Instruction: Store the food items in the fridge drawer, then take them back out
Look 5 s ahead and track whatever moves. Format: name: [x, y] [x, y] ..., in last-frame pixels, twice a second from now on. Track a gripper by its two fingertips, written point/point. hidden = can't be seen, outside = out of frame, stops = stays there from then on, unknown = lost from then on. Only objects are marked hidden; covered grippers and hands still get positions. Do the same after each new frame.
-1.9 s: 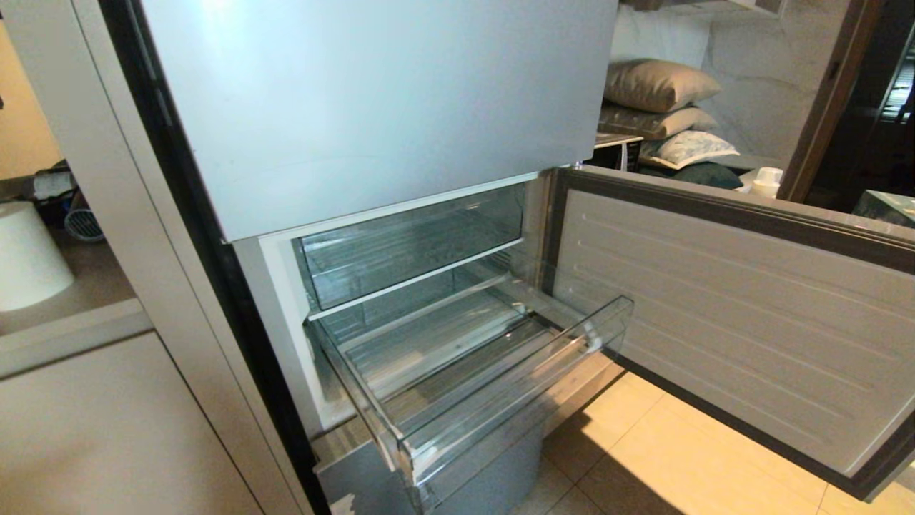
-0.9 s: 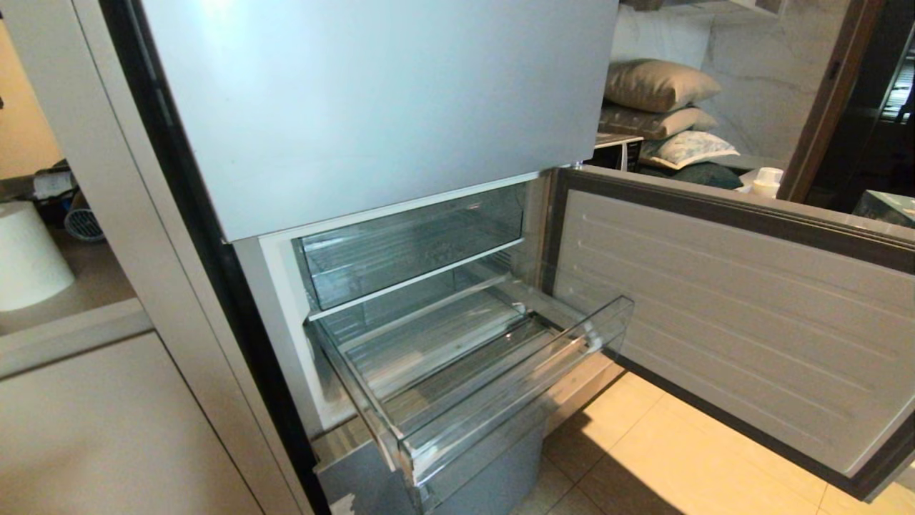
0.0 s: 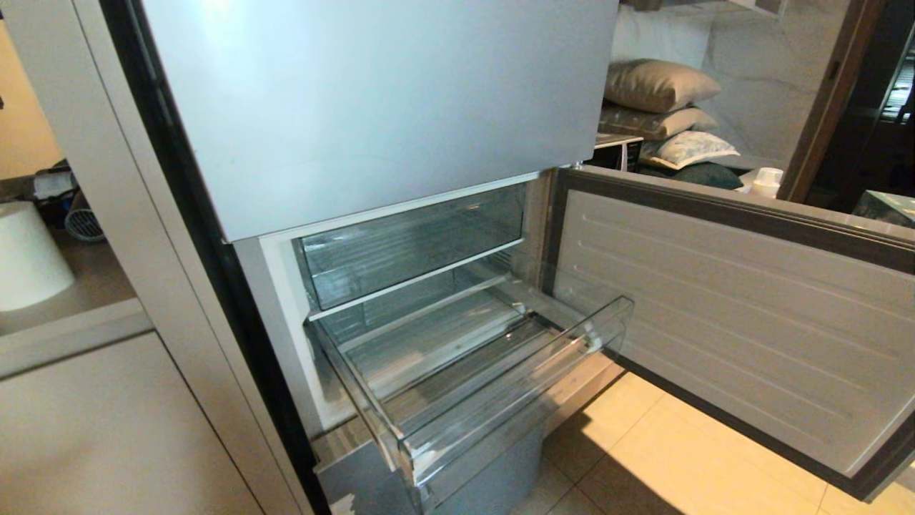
clear plastic fridge drawer: [469, 372] [469, 372] [469, 372] [469, 372] [465, 372] [562, 385] [674, 394] [690, 395] [676, 384] [658, 368] [642, 330]
silver fridge door: [741, 318] [741, 318] [741, 318] [741, 318] [738, 318] [797, 325] [853, 330] [861, 330] stops
robot's right gripper: outside outside outside outside outside outside outside outside [777, 513]/[778, 513] [694, 426]/[695, 426] [654, 388]/[655, 388]

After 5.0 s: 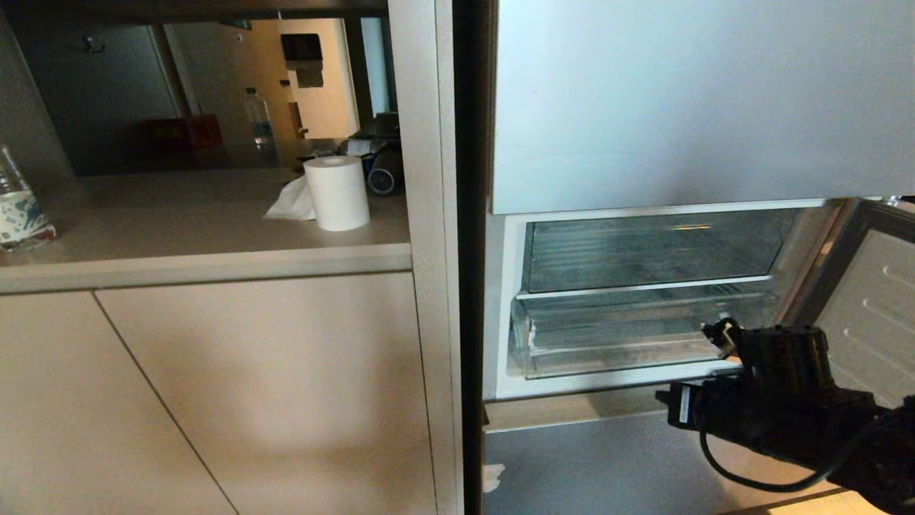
clear plastic fridge drawer: [642, 330] [638, 326] [638, 326] [638, 326] [638, 326] [631, 316] [612, 289] [608, 282] [605, 275] stops
silver fridge door: [861, 330] [861, 330] [861, 330] [861, 330] [861, 330] [854, 329] [836, 310] [833, 307] [830, 303] stops
robot's right gripper: [654, 388]/[655, 388] [726, 396]/[728, 396] [884, 506]/[886, 506] outside outside outside outside outside outside outside outside

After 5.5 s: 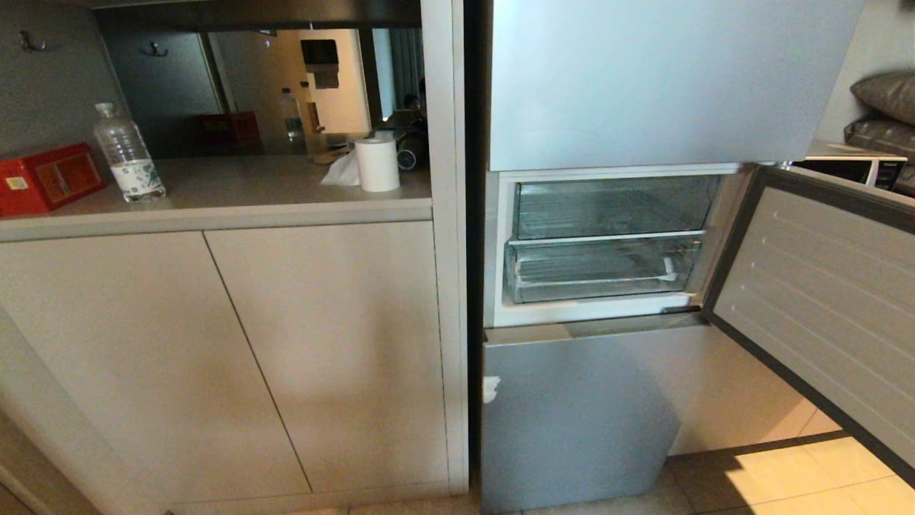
silver fridge door: [826, 299] [826, 299] [826, 299] [826, 307] [826, 326] [823, 337] [818, 344] [786, 348] [696, 307] [646, 272] [633, 255]
robot's right gripper: outside outside outside outside outside outside outside [890, 328]/[892, 328] [725, 296]/[726, 297] [590, 249]/[591, 250] [545, 233]/[546, 233]

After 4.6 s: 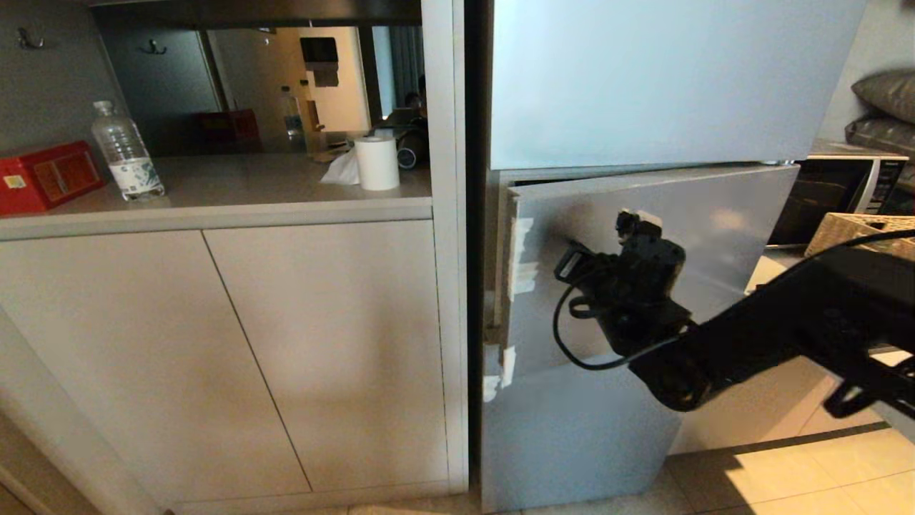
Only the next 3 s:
robot's right gripper: [573, 241]/[574, 241] [546, 240]/[547, 240] [584, 251]/[585, 251] [735, 290]/[736, 290] outside outside outside

